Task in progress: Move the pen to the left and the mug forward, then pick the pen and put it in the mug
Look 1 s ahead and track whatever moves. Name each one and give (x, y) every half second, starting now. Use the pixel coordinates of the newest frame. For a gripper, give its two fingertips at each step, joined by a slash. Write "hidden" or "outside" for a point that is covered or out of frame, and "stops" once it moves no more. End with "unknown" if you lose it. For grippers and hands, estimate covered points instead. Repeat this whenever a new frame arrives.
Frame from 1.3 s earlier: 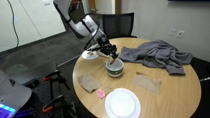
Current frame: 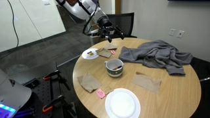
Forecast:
gripper: (112, 42)/(123, 39) (111, 27)/(123, 24) (110, 22)/(123, 20)

